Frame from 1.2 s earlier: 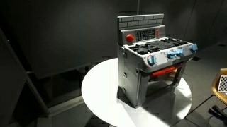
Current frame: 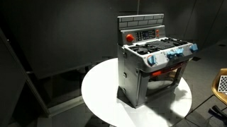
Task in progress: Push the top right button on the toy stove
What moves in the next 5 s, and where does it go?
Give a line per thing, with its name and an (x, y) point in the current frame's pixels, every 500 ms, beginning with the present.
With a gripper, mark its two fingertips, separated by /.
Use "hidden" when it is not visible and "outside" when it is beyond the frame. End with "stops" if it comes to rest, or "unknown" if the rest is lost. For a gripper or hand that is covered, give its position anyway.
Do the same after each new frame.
black two-finger robot gripper: outside outside (205, 19)/(223, 20) (194, 22)/(212, 22) (184, 26)/(201, 26) (177, 28)/(193, 28) (176, 28)/(192, 28) (172, 28)/(187, 29) (168, 30)/(182, 32) (164, 31)/(178, 33) (161, 32)/(174, 34)

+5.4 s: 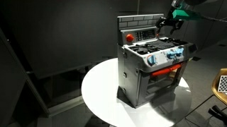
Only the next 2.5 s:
black two-finger robot gripper: (158, 33)/(171, 34) (167, 32)/(182, 31) (177, 30)/(192, 29) (188, 28)/(204, 26) (202, 28)/(217, 26) (210, 29)/(226, 26)

